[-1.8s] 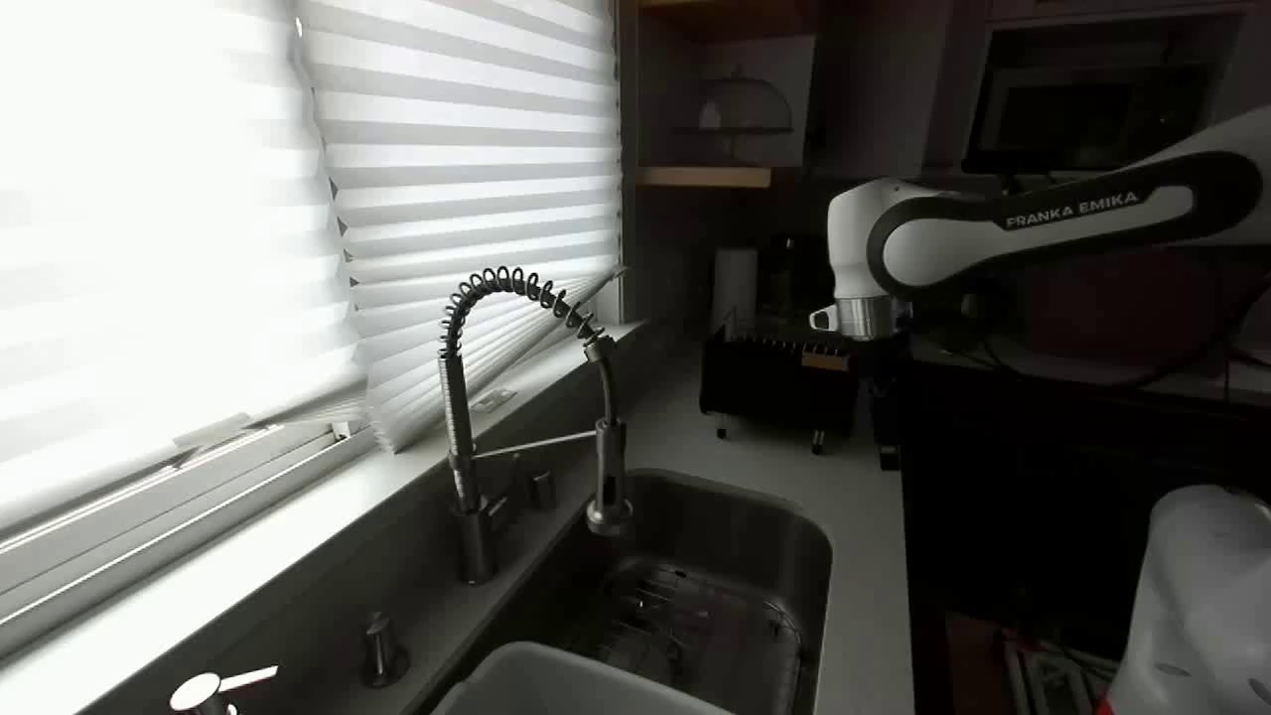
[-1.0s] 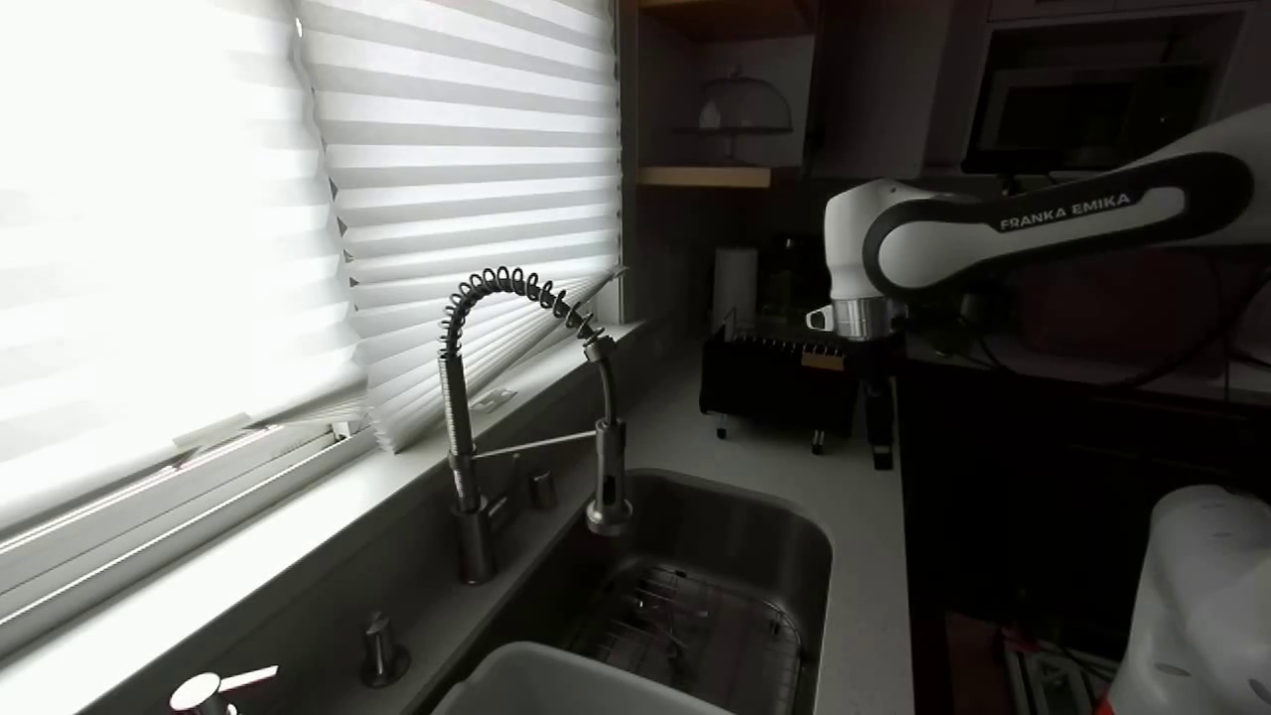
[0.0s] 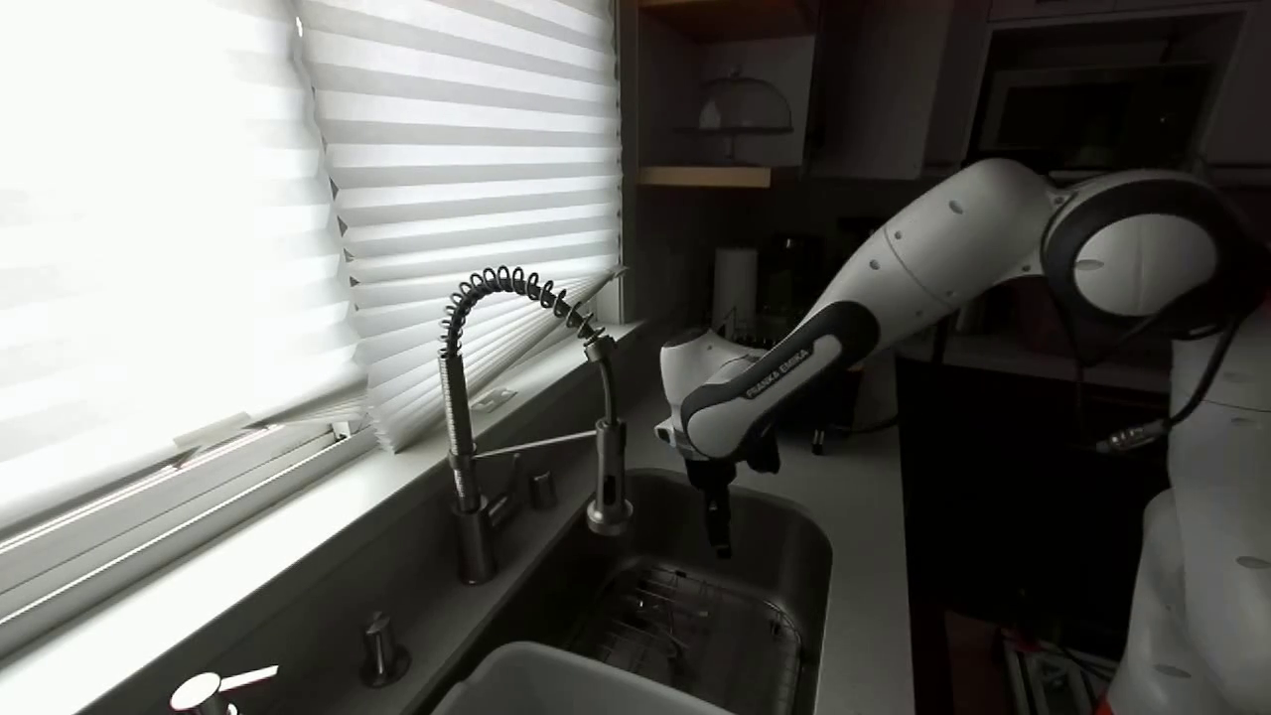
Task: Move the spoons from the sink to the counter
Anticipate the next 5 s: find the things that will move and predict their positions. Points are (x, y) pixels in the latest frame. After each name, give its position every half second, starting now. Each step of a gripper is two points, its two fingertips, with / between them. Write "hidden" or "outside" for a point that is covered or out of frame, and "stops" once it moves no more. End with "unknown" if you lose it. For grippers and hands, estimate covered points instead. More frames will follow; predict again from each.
gripper: (724, 519)/(726, 555) (715, 522)/(716, 558) (698, 554)/(691, 590) (685, 572)/(674, 609) (678, 580)/(665, 618) (673, 592)/(658, 632) (671, 597)/(658, 638) (671, 605)/(662, 640) (658, 620)/(655, 632) stops

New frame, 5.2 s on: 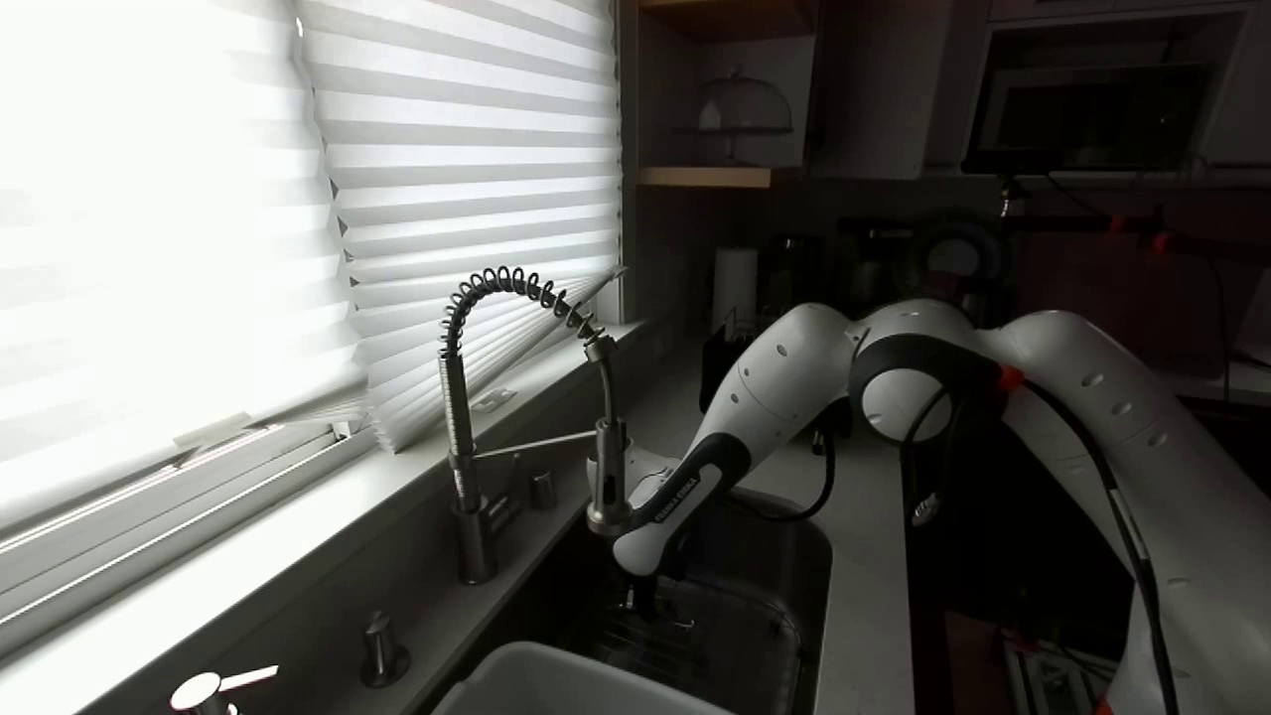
silver spoon: (653, 616) (646, 581) (638, 546) (646, 512) (690, 473) (717, 457) stops
gripper: (649, 615)/(648, 619) (633, 581)/(632, 584) (633, 544)/(631, 548) (647, 512)/(645, 515) (692, 471)/(691, 474) (730, 459)/(728, 461) (727, 458)/(725, 460) (719, 461)/(718, 465) (715, 442)/(705, 461) (706, 407)/(690, 433) (711, 378)/(686, 402)

